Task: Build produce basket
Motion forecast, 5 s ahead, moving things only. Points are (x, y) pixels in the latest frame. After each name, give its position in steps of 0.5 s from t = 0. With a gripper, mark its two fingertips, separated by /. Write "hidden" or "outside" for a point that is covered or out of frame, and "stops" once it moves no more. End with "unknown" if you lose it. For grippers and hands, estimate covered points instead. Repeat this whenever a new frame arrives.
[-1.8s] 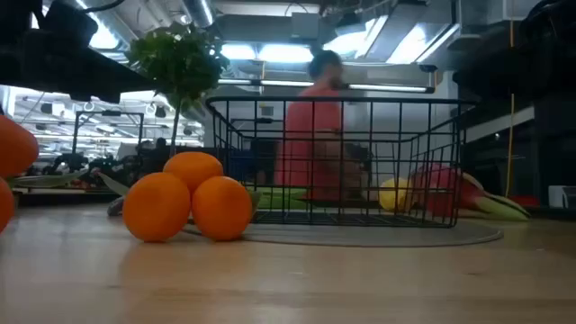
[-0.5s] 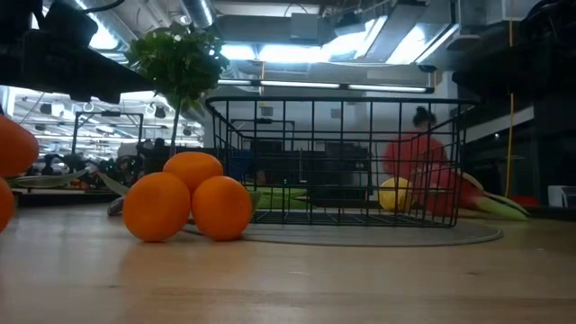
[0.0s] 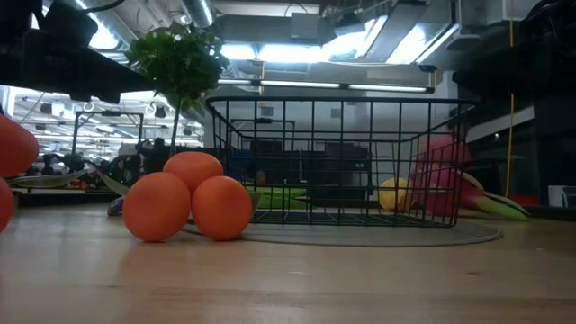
robot's left gripper: (153, 84)/(149, 82) (153, 84)/(149, 82) (153, 84)/(149, 82) (153, 84)/(149, 82) (154, 47)/(151, 44) (157, 56)/(156, 56) (159, 62)/(159, 61) stops
robot's right gripper: (466, 72)/(450, 81) (466, 72)/(450, 81) (466, 73)/(450, 81) (466, 73)/(450, 81) (466, 73)/(450, 81) (466, 48)/(451, 62) (467, 1)/(461, 17) (451, 70)/(460, 78) (438, 115)/(454, 118) (443, 170)/(458, 169) (396, 147)/(409, 149)

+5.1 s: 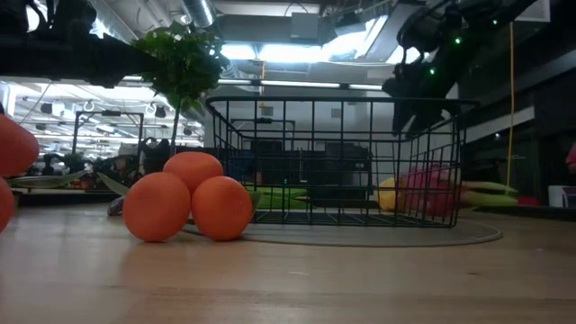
green cucumber: hidden hidden hidden hidden hidden hidden (541, 219) (541, 219) (541, 219) (527, 137) (419, 37)
robot's right gripper: (391, 137)/(403, 140) (492, 144)/(504, 147) outside outside outside outside (550, 211)/(539, 212) (538, 205)/(514, 200) (559, 250)/(535, 237) (550, 162)/(547, 161) (394, 20)/(394, 19)

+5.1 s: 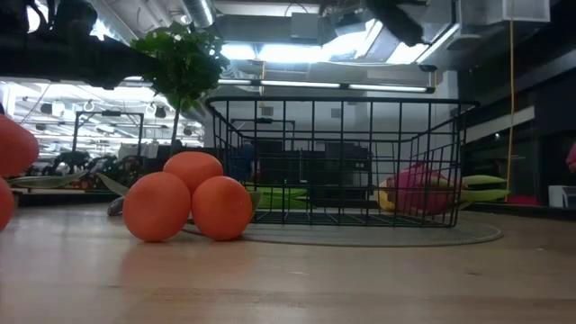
green cucumber: (393, 17) (337, 102) (372, 184) (375, 186) stops
dark grape bunch: hidden hidden hidden hidden hidden (572, 227) hidden hidden (268, 185) (305, 193) (303, 193)
robot's left gripper: (160, 66)/(160, 64) (160, 66)/(160, 64) (160, 66)/(160, 64) (160, 67)/(160, 65) (160, 68)/(160, 65) (160, 84)/(160, 82) (160, 84)/(160, 82) (160, 84)/(160, 82) (160, 84)/(160, 82) (159, 94)/(159, 91) (160, 81)/(160, 77)
robot's right gripper: (375, 18)/(376, 16) (350, 42)/(353, 37) (375, 45)/(373, 45) (512, 75)/(506, 86) outside outside outside outside (302, 24)/(306, 35) (435, 64)/(436, 77) (529, 23)/(517, 44)

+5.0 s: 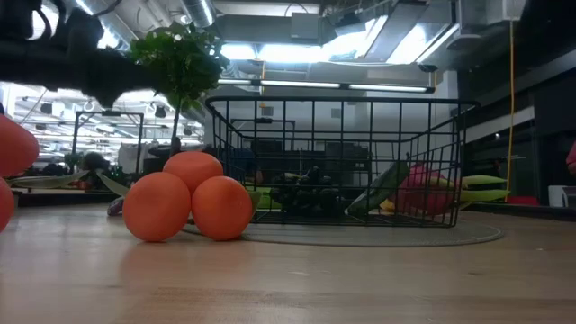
carrot with green leaves: hidden hidden hidden hidden hidden hidden hidden (3, 194) (9, 197) (15, 200) (16, 201)
robot's left gripper: (160, 81)/(160, 77) (124, 62)/(117, 54) outside outside outside outside outside outside (11, 150)/(1, 151) (61, 158)/(50, 163) (73, 132)/(64, 136)
robot's right gripper: (529, 23)/(517, 44) (513, 21)/(507, 39) (525, 19)/(518, 40) (527, 19)/(520, 41) (527, 19)/(520, 41) (528, 19)/(519, 41) (528, 19)/(519, 41) (526, 19)/(518, 40) (525, 19)/(518, 40) stops

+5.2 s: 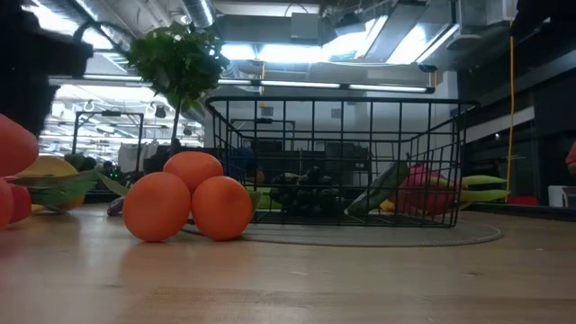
yellow star fruit: (47, 184) (49, 184) (49, 184) (49, 185) (65, 171) (149, 93) (270, 20) (267, 187) stops
robot's left gripper: (37, 143)/(29, 146) (58, 142)/(52, 145) (71, 143)/(56, 149) (59, 163)/(43, 170) (51, 172)/(47, 174) (161, 56)/(160, 56) outside (242, 33)/(245, 32) (110, 103)/(111, 103) outside outside
robot's right gripper: (521, 19)/(514, 39) (521, 19)/(514, 40) (522, 26)/(514, 45) (532, 33)/(523, 52) (532, 33)/(523, 52) (533, 33)/(524, 52) (541, 34)/(530, 53) (545, 34)/(533, 54) (548, 33)/(536, 53) (556, 33)/(543, 54) (555, 33)/(542, 54)

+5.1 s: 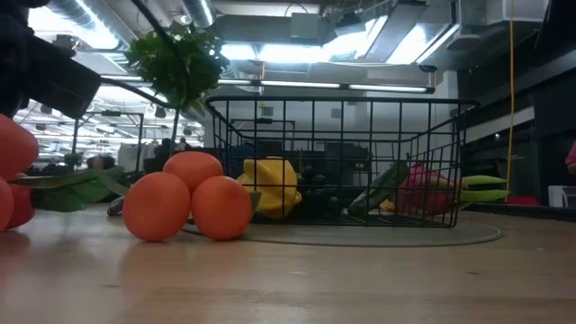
carrot with green leaves: (20, 202) (75, 139) (129, 76) (264, 36) (366, 169) (382, 205) stops
cluster of oranges: (5, 171) (5, 171) (5, 171) (5, 171) (5, 171) (5, 171) (5, 171) (4, 173) (11, 176) (55, 176) (122, 175)
robot's left gripper: outside outside (95, 94)/(94, 95) (285, 5)/(285, 5) (310, 52)/(309, 48) (219, 54)/(213, 44) (45, 79)/outside (58, 141)/(26, 127) (55, 145)/(39, 145) outside (94, 190)/(77, 193)

